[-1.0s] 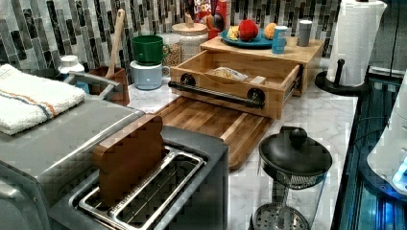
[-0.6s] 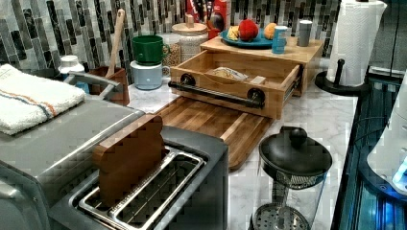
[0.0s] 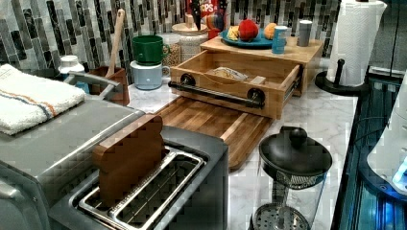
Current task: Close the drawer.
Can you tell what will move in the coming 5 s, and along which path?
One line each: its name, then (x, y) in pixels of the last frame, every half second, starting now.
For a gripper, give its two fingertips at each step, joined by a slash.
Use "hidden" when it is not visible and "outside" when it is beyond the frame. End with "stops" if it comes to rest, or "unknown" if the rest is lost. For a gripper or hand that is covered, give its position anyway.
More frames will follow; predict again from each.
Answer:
wooden drawer with black handle: (234, 83) (234, 83) (234, 83) (234, 83) (234, 83) (234, 83) (237, 80) (243, 75) (249, 70) (254, 66) (256, 64)
black robot gripper: (198, 30)/(224, 26) (193, 45)/(224, 40) (180, 68)/(209, 62) (182, 91)/(195, 87) (201, 108)/(205, 104) (217, 116)/(219, 113) (219, 100)/(220, 98) (212, 85)/(214, 83) (220, 79)/(222, 77) (229, 75)/(230, 73) (226, 77)/(228, 75)

